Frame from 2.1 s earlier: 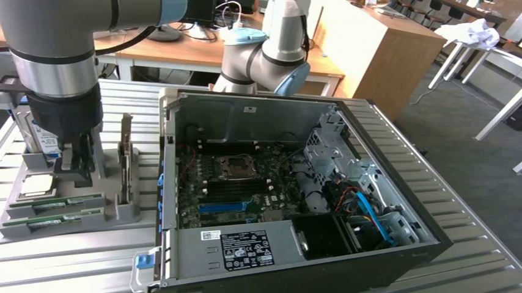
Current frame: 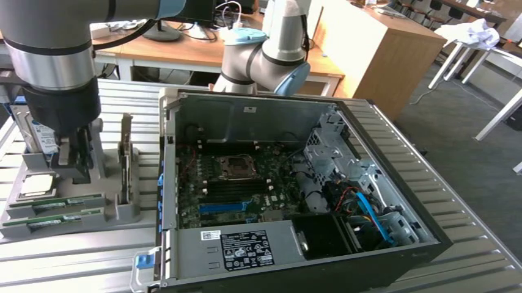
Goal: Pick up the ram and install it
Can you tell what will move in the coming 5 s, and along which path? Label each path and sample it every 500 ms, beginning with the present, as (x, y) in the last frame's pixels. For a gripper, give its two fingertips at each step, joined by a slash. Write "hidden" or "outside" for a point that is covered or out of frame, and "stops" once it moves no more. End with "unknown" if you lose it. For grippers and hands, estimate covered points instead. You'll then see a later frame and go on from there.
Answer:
gripper: (85, 170)/(83, 182) (73, 170)/(69, 183) (68, 171)/(64, 184) (66, 173)/(62, 186) (65, 175)/(61, 188) (64, 176)/(60, 189) (64, 178)/(60, 191) (63, 180)/(59, 193) (63, 181)/(59, 194) stops

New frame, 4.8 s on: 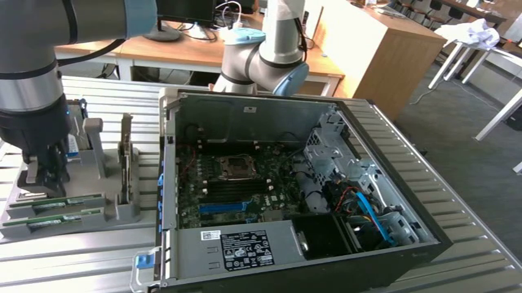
gripper: (62, 183)/(58, 196) (62, 184)/(58, 197) (62, 185)/(58, 199) (62, 186)/(58, 199) (62, 187)/(58, 200) (62, 188)/(58, 202) (62, 190)/(58, 203) stops

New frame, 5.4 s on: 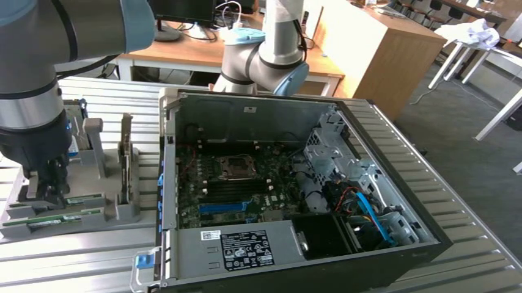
gripper: (62, 194)/(59, 208) (62, 195)/(59, 209) (62, 197)/(59, 210) (62, 198)/(59, 211) (62, 199)/(59, 212) (63, 200)/(59, 214) (63, 202)/(59, 215) (63, 203)/(60, 216) stops

